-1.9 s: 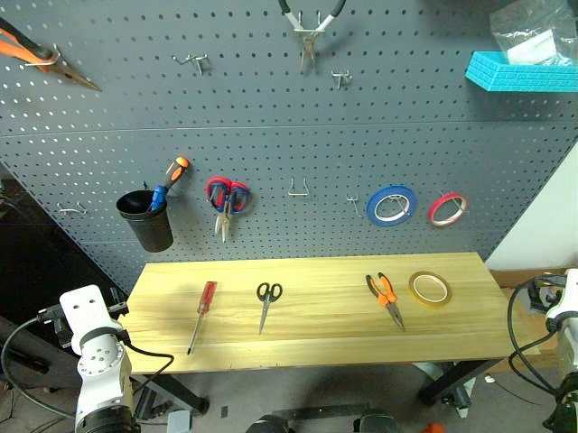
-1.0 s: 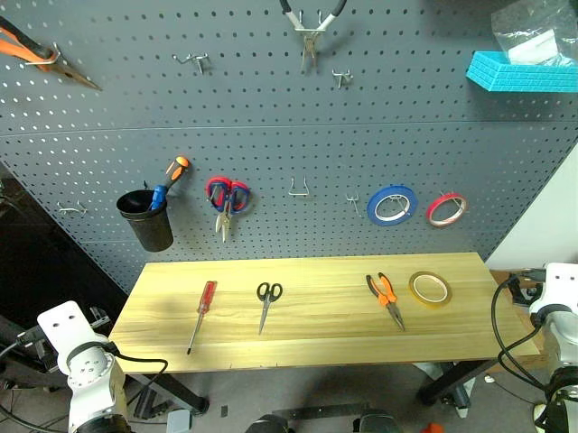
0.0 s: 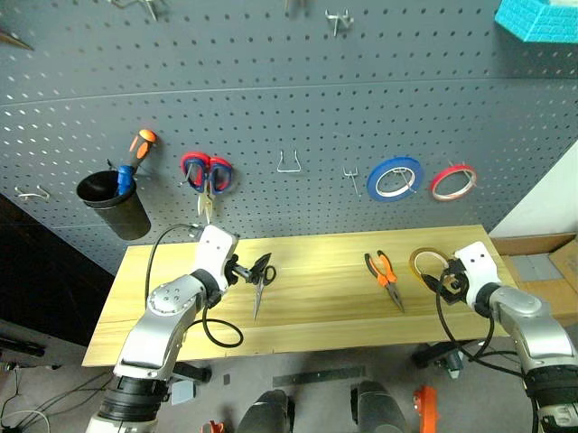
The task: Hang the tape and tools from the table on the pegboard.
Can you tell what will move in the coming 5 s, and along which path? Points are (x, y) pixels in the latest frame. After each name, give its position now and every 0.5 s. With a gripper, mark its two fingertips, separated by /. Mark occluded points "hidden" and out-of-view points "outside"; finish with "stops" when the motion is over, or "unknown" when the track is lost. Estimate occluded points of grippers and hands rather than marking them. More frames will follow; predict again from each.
yellow tape roll: (430, 266) (430, 258) (431, 249) (430, 248) (430, 244) (401, 231) (361, 191) (342, 173) (335, 168) stops
orange-handled pliers: (384, 279) (383, 271) (382, 264) (382, 262) (379, 261) (377, 260) hidden hidden (371, 258) stops
small black scissors: (262, 287) (257, 282) (253, 276) (252, 275) (252, 274) (248, 276) (247, 276) (247, 276) stops
red screwdriver: hidden hidden (177, 292) (177, 292) (175, 292) (173, 294) (171, 295) (171, 295) (169, 296) stops
left gripper: (230, 245)/(271, 253) (266, 250)/(295, 272) (302, 254)/(319, 291) (309, 257)/(324, 297) (304, 255)/(320, 295) (283, 237)/(304, 272) (259, 213)/(289, 243) (254, 209)/(285, 237) (254, 229)/(278, 261) (261, 244)/(278, 280) (264, 246)/(281, 284)
right gripper: (423, 275)/(456, 262) (417, 268)/(448, 256) (412, 260)/(440, 250) (418, 260)/(435, 254) (423, 260)/(433, 255) (389, 250)/(403, 251) (346, 210)/(365, 217) (326, 211)/(345, 198) (339, 228)/(365, 219) (357, 248)/(384, 244) (362, 257)/(381, 252)

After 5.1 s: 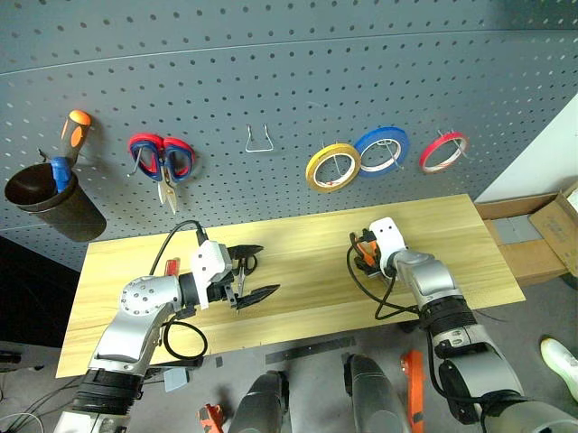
orange-handled pliers: (368, 256) (369, 251) (332, 230) (264, 142) (207, 74) (226, 95) (244, 116) (263, 130) (285, 140) stops
red screwdriver: (165, 299) (165, 299) (164, 299) (165, 299) (165, 299) (165, 299) (165, 299) (168, 297) hidden (173, 292) (174, 291)
left gripper: (264, 247)/(281, 285) (261, 250)/(278, 286) (232, 242)/(258, 270) (217, 228)/(248, 251) (201, 215)/(238, 235) (204, 209)/(240, 229) (206, 204)/(243, 224) (209, 202)/(247, 222) (217, 236)/(250, 252) (210, 273)/(250, 282) (226, 288)/(251, 292)
right gripper: (363, 257)/(379, 253) (366, 253)/(377, 250) (331, 241)/(341, 235) (259, 157)/(281, 141) (197, 88)/(229, 63) (211, 108)/(246, 82) (225, 127)/(263, 100) (243, 140)/(283, 110) (294, 157)/(332, 123) (283, 258)/(304, 222) (279, 281)/(297, 241)

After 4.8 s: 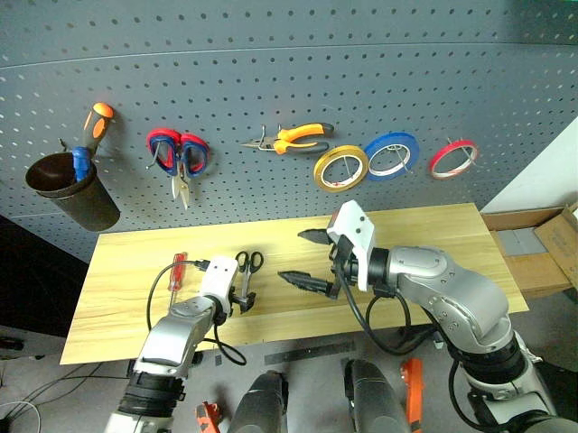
small black scissors: (247, 274) (247, 274) (240, 260) (233, 245) (201, 220) (176, 190) (169, 182) (173, 189) (176, 183) (177, 179) (172, 175)
left gripper: (219, 289)/(253, 296) (237, 287)/(247, 287) (233, 272)/(241, 272) (229, 257)/(235, 258) (199, 235)/(206, 236) (173, 209)/(183, 210) (167, 201)/(176, 202) (167, 208)/(183, 208) (158, 226)/(190, 227) (147, 260)/(184, 261) (146, 280)/(180, 280)
right gripper: (277, 272)/(297, 235) (282, 294)/(297, 251) (291, 281)/(306, 238) (300, 269)/(314, 226) (305, 259)/(318, 214) (310, 257)/(320, 211) (312, 257)/(321, 211) (311, 258)/(320, 211) (302, 261)/(314, 218) (279, 266)/(299, 233) (262, 273)/(285, 245)

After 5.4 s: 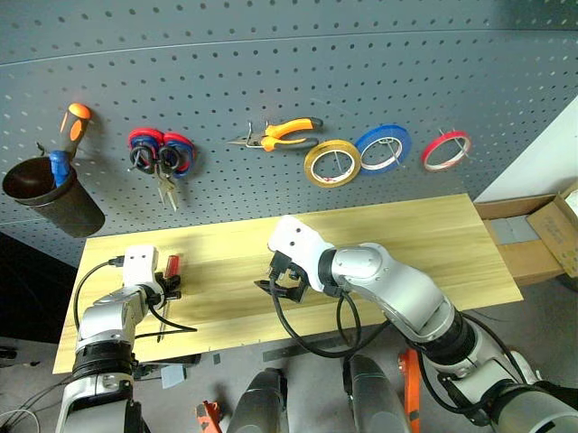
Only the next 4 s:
yellow tape roll: (332, 163) (332, 166) (336, 171) (340, 176) (336, 176) (328, 176) (325, 176) (324, 178) (322, 182)
orange-handled pliers: (278, 135) (279, 139) (285, 144) (292, 149) (287, 150) (278, 150) (275, 150) (274, 152) (273, 157)
small black scissors: (160, 172) (162, 174) (170, 176) (179, 177) (175, 179) (166, 181) (162, 182) (163, 184) (166, 189)
red screwdriver: (168, 294) (121, 240) (63, 172) (5, 104) hidden (36, 132) (48, 156) (61, 178) (66, 185)
left gripper: (159, 280)/(179, 278) (116, 222)/(128, 220) (58, 151)/(66, 147) (0, 79)/(4, 74) (13, 100)/(19, 97) (31, 120)/(45, 119) (14, 138)/(38, 125) (43, 95)/(108, 97) (142, 153)/(204, 167)
right gripper: (254, 282)/(275, 252) (248, 270)/(265, 231) (239, 255)/(251, 207) (229, 241)/(237, 183) (219, 240)/(228, 181) (209, 235)/(221, 176) (204, 225)/(218, 166) (210, 224)/(224, 165) (260, 247)/(277, 200)

